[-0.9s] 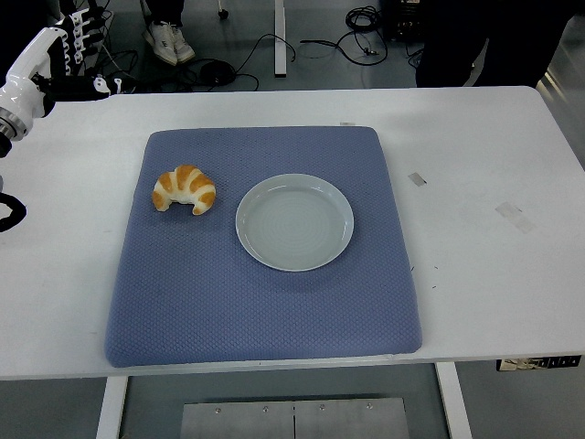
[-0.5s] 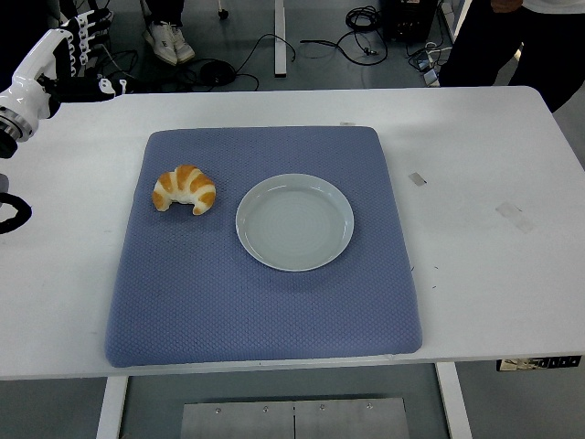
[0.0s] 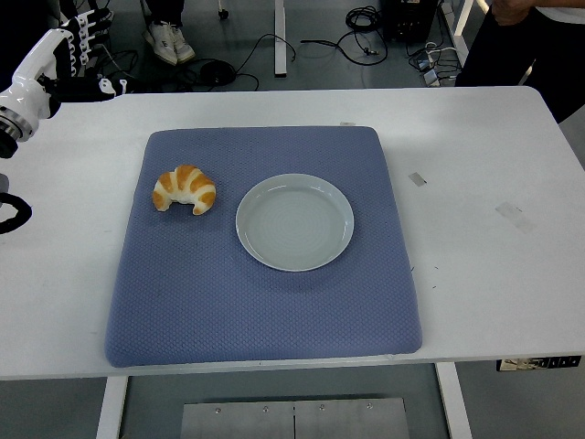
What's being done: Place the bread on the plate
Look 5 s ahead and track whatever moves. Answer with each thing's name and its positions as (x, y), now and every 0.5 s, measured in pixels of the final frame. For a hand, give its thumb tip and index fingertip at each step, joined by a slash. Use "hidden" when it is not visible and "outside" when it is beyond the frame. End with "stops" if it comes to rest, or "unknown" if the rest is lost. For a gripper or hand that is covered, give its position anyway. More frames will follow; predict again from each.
white and black robot hand: (138, 86)/(111, 13) (140, 85)/(111, 10) (142, 82)/(112, 6) (145, 84)/(116, 7) (162, 85)/(136, 4) (181, 123)/(168, 43) (193, 166)/(197, 91) (185, 197)/(200, 127) (172, 203)/(192, 137) (175, 204)/(195, 146) (184, 207)/(202, 154)

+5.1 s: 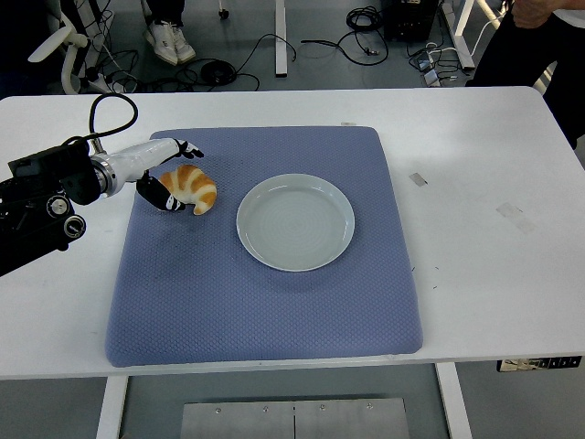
croissant bread: (186, 187) (184, 195) (181, 198) (183, 196) (191, 177) (232, 153) (273, 177) (285, 202) (291, 212) stops
white and black robot hand: (186, 208)/(204, 155) (188, 207)/(205, 173) (186, 206)/(200, 178) (188, 204)/(202, 178) (195, 184)/(209, 159) (236, 161)/(253, 135) (275, 184)/(296, 161) (286, 210)/(310, 183) (287, 222)/(319, 180) (282, 193)/(307, 135) (249, 104)/(256, 38)

